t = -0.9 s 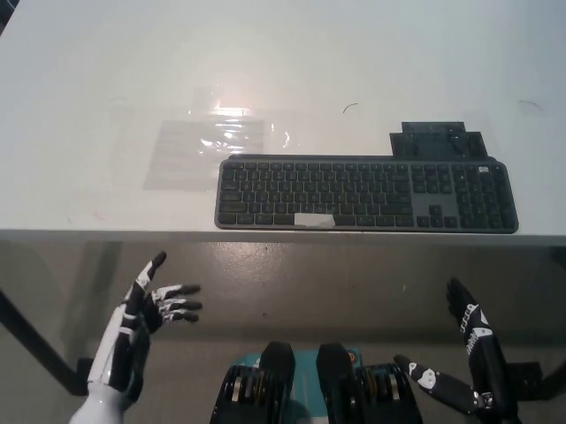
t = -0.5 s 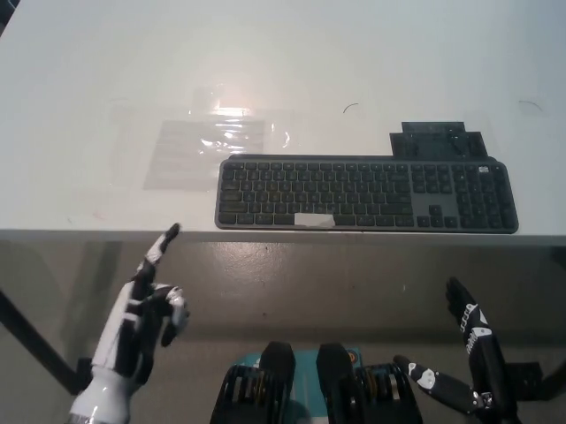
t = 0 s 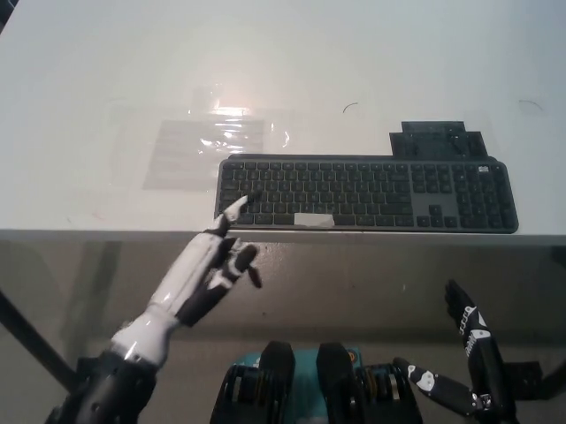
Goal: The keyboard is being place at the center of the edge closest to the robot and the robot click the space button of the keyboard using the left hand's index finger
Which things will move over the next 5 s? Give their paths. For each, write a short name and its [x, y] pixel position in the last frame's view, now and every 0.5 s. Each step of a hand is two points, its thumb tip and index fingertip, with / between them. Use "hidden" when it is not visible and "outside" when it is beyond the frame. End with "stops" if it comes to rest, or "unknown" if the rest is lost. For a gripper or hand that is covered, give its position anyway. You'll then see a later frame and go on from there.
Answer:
left robot hand: [254, 248]/[260, 193] [326, 244]/[311, 190] [320, 253]/[301, 212] [318, 250]/[295, 216] [331, 235]/[304, 208] [341, 249]/[314, 220] [348, 255]/[322, 223] [353, 264]/[332, 230] [350, 331]/[338, 275] [285, 385]/[294, 303] [224, 402]/[236, 344]
right robot hand: [394, 360]/[451, 281] [393, 355]/[449, 276] [391, 351]/[447, 271] [389, 350]/[445, 269] [388, 348]/[443, 267] [386, 342]/[440, 261] [385, 340]/[438, 256] [384, 340]/[437, 257] [384, 348]/[436, 265] [385, 361]/[434, 278] [385, 379]/[427, 294]

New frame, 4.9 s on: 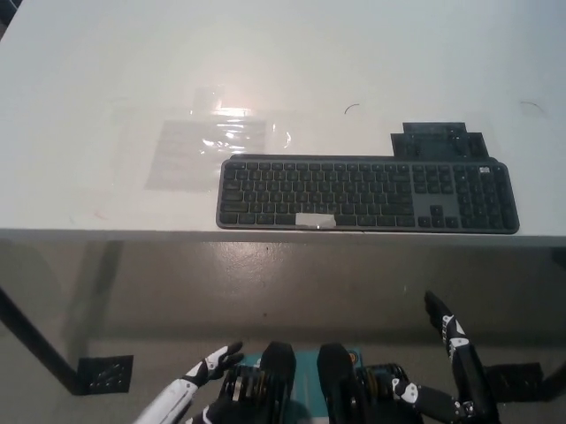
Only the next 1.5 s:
left robot hand: [228, 404]/[241, 344] [209, 393]/[219, 342] [194, 385]/[201, 340] [194, 384]/[201, 338]
right robot hand: [386, 377]/[428, 292] [381, 386]/[421, 298] [376, 393]/[416, 303] [378, 393]/[417, 303]

